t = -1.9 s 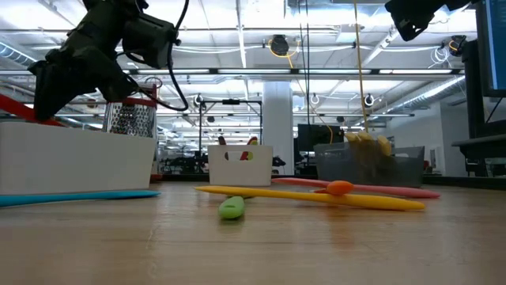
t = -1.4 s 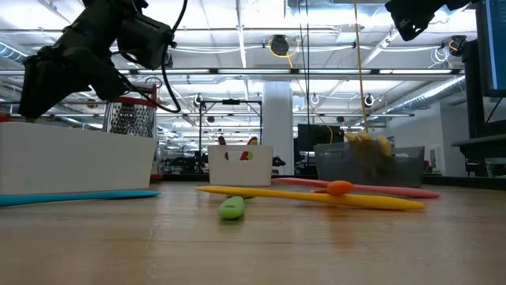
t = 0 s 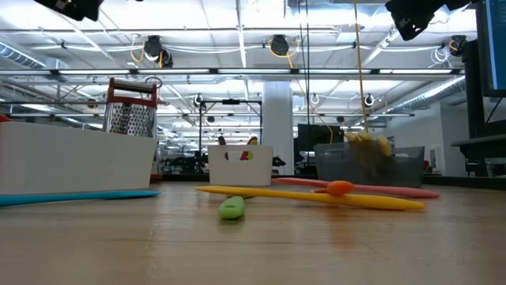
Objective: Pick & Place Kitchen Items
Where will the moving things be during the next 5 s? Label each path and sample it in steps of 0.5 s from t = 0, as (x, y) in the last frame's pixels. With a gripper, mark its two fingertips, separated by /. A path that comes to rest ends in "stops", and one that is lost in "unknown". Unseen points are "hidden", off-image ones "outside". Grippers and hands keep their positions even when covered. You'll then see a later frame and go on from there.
blue silicone spatula: (57, 197) (57, 197) (57, 197) (57, 197) (57, 197) (57, 198) (68, 199) (80, 200) (90, 202) (94, 203) (95, 203)
robot's left gripper: (93, 21)/outside (88, 78)/(104, 57) (48, 143)/(57, 142) (19, 172)/(26, 181) outside outside outside outside (43, 211)/(43, 211) (42, 206)/(42, 206) (127, 162)/(127, 162)

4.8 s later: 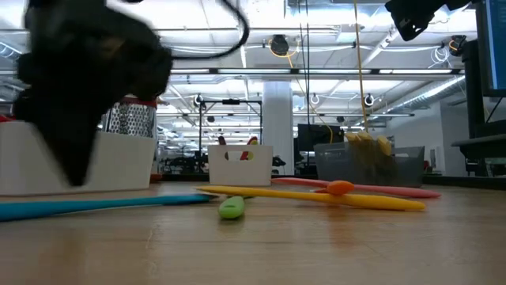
blue silicone spatula: (95, 203) (95, 203) (95, 203) (95, 203) (92, 203) (84, 203) (71, 204) (70, 203) (70, 203) (70, 203) (68, 183)
robot's left gripper: (78, 187)/(79, 187) (163, 168)/(174, 160) (144, 224)/(158, 224) (123, 245)/(124, 245) (102, 233)/(103, 233) (67, 235)/(67, 235) outside (40, 164)/(51, 163) (142, 168)/(169, 155) (116, 231)/(135, 237) (110, 221)/(110, 222)

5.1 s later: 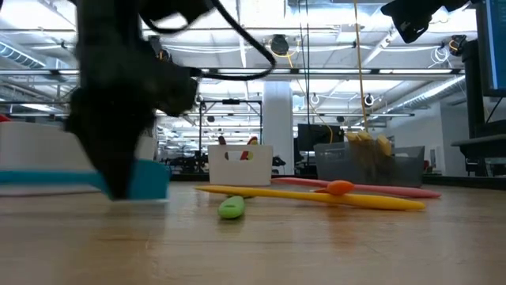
blue silicone spatula: (68, 178) (55, 57) (52, 59) (52, 92) (49, 115) hidden hidden hidden hidden hidden hidden
robot's left gripper: (108, 196)/(108, 196) (105, 60)/(106, 60) (86, 91)/(86, 91) (92, 126)/(92, 126) (79, 145)/(80, 145) (81, 145)/(85, 147) (103, 111)/(110, 111) (167, 67)/(178, 56) (210, 8)/outside (203, 34)/(209, 16) (165, 42)/(167, 24)
robot's right gripper: outside/(383, 9) outside/(383, 10) outside/(383, 10) outside/(384, 10) outside/(384, 10) outside/(384, 10) outside/(384, 10) outside/(384, 10) outside/(381, 14) (387, 33)/(371, 46) (384, 99)/(366, 103)

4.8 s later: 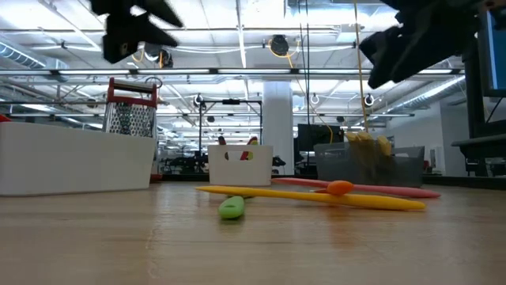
pink silicone spatula: (357, 188) (357, 188) (357, 188) (357, 188) (360, 188) (329, 114) hidden hidden hidden hidden hidden
robot's left gripper: (181, 42)/(184, 24) (158, 25)/(158, 6) (155, 27)/(154, 9) (155, 27)/(154, 9) (155, 27)/(154, 9) (154, 29)/(152, 13) (170, 12)/outside outside outside outside outside
robot's right gripper: (389, 77)/(371, 83) (370, 130)/(353, 131) (380, 170)/(357, 167) (394, 217)/(373, 210) (378, 213)/(375, 212) (352, 144)/(351, 145) outside outside outside outside outside

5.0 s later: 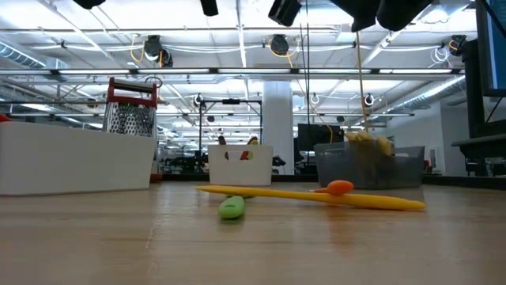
pink silicone spatula: hidden hidden (267, 1) (154, 55) (54, 57) (60, 82) (58, 90) (48, 112) (44, 131) stops
robot's left gripper: outside outside outside (189, 56)/(190, 56) (77, 76)/(78, 76) (71, 101)/(71, 101) (66, 105)/(66, 104) (40, 121)/(41, 121) (52, 126)/(55, 126) (51, 118)/(56, 115) (101, 78)/(109, 69)
robot's right gripper: outside outside outside outside/(265, 19) outside/(265, 21) outside/(266, 22) stops

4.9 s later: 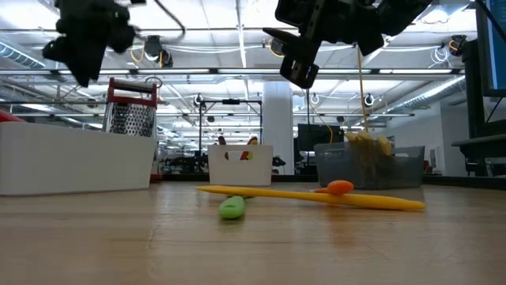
orange silicone spatula: (335, 188) (335, 188) (335, 188) (335, 188) (335, 188) (335, 188) (335, 188) (335, 188) (334, 184) (318, 152) (260, 45)
robot's left gripper: (82, 90)/(90, 84) (145, 19)/(147, 4) (137, 2)/outside (121, 35)/(118, 18) (109, 42)/(105, 26) (109, 42)/(104, 26) (108, 41)/(102, 25) (107, 40)/(100, 23) (108, 37)/(101, 20) (106, 36)/(99, 19) outside
robot's right gripper: outside/(266, 26) outside/(269, 26) outside/(260, 36) (303, 30)/(302, 65) (339, 47)/(353, 79) (330, 115)/(356, 137) (316, 167)/(346, 185) (310, 196)/(341, 211) (324, 206)/(327, 207) (303, 159)/(304, 160) (244, 46)/(244, 47)

